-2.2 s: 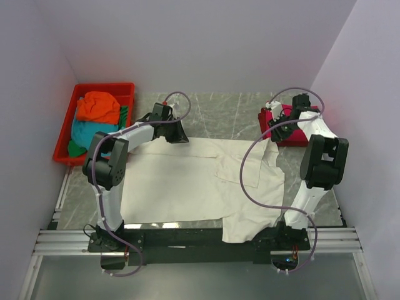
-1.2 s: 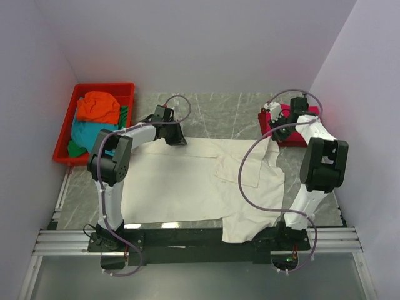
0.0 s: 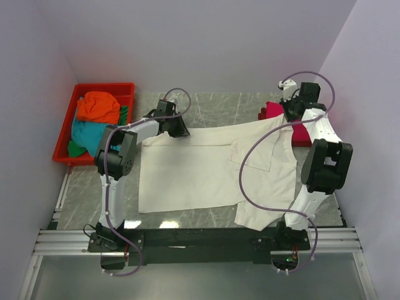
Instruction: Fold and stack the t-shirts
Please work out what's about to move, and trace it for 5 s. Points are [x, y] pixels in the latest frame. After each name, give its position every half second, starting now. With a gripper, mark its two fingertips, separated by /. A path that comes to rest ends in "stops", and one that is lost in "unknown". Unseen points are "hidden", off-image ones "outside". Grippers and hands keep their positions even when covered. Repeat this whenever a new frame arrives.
cream white t-shirt: [220, 171] [225, 168] [227, 167] [227, 167] [227, 167] [227, 167] [227, 167] [227, 167] [227, 167] [226, 163] [224, 161]
robot's left gripper: [187, 135]/[190, 134] [168, 114]/[180, 113] [147, 130]/[166, 135] [168, 184]/[170, 198] [159, 196]/[160, 207] [156, 200]/[156, 211] [156, 202]/[156, 202] [157, 197]/[157, 197] [158, 195]/[158, 195] [158, 192]/[158, 192] [158, 191]/[158, 191]
robot's right gripper: [286, 116]/[286, 116] [292, 107]/[301, 106] [284, 118]/[296, 114] [252, 184]/[252, 171] [252, 180]/[253, 166] [252, 182]/[253, 168] [259, 189]/[257, 174] [269, 210]/[262, 200] [259, 208]/[259, 208] [243, 169]/[241, 163] [245, 183]/[243, 174]

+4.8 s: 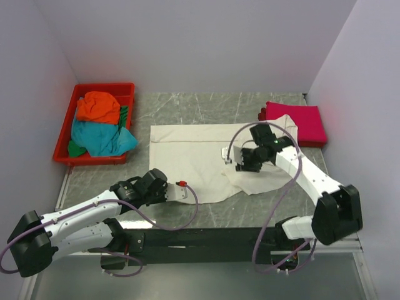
robot's right gripper: [244, 170]/[243, 162] [247, 192]/[244, 183] [246, 193]/[245, 188] [240, 194]/[240, 186] [246, 187]/[246, 187] [258, 165]/[263, 157] [254, 166]/[258, 158] [255, 164]/[261, 158] [255, 168]/[257, 167] [255, 160]/[260, 156] [257, 169]/[264, 166]

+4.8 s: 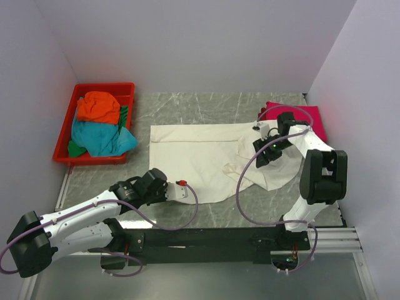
cream white t-shirt: [224, 159] [224, 159] [224, 159] [224, 159] [224, 159] [224, 159] [226, 163] [226, 162] [226, 155] [226, 151] [226, 150]
robot's left gripper: [158, 191]/[158, 191] [158, 191]/[158, 191] [158, 191]/[158, 191] [158, 191]/[158, 191] [158, 191]/[158, 191] [158, 189]/[158, 189] [158, 189]/[158, 189] [158, 188]/[158, 188] [159, 174]/[159, 174] [154, 165]/[154, 165] [155, 157]/[155, 157]
robot's right gripper: [257, 167]/[263, 163] [255, 173]/[261, 170] [253, 173]/[258, 171] [252, 170]/[256, 169] [255, 164]/[255, 164] [271, 164]/[271, 164] [287, 185]/[287, 185] [288, 176]/[288, 176] [285, 155]/[285, 155] [286, 137]/[286, 137] [283, 132]/[283, 132]

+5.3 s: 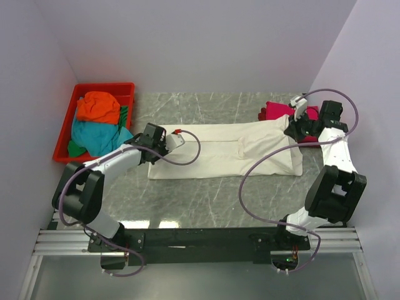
robot's left gripper: [156, 155]/[156, 155] [156, 153]/[156, 153] [156, 152]/[156, 152] [148, 134]/[156, 143] [137, 147]/[153, 158] [140, 146]/[156, 156] [140, 146]/[156, 157] [142, 147]/[157, 157] stops
robot's right gripper: [284, 132]/[284, 132] [283, 130]/[283, 130] [284, 129]/[284, 129] [281, 133]/[290, 127] [244, 145]/[246, 135] [250, 150]/[250, 145] [255, 155]/[255, 153] [257, 165]/[259, 155] [256, 154]/[257, 144] [259, 155]/[259, 155] [259, 180]/[261, 173]

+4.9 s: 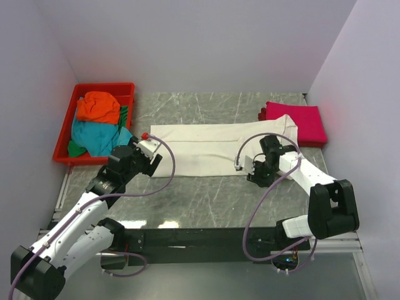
robot's right gripper: [260, 186]/[261, 180] [254, 159]/[256, 152] [255, 167]/[256, 162] [253, 162]/[253, 162] [253, 141]/[253, 141] [247, 132]/[247, 132] [242, 131]/[242, 131] [254, 136]/[256, 133] [272, 140]/[275, 138] [273, 141]/[273, 141] [262, 158]/[262, 158]

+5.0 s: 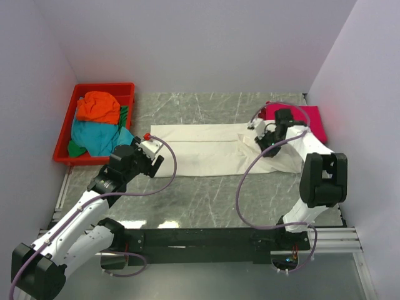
robot's left gripper: [147, 149]/[161, 160] [147, 149]/[161, 161] [147, 149]/[161, 161] [147, 149]/[161, 161] [147, 149]/[161, 161] [147, 149]/[161, 161] [148, 149]/[162, 161] [148, 149]/[162, 161] [148, 149]/[162, 161] [142, 147]/[159, 157] [113, 136]/[136, 137]
robot's right gripper: [263, 156]/[263, 156] [267, 145]/[270, 142] [264, 154]/[268, 150] [262, 161]/[265, 157] [259, 163]/[262, 160] [265, 151]/[265, 151] [269, 136]/[269, 136] [271, 129]/[271, 129] [273, 126]/[274, 126] [256, 126]/[267, 112] [183, 177]/[182, 164]

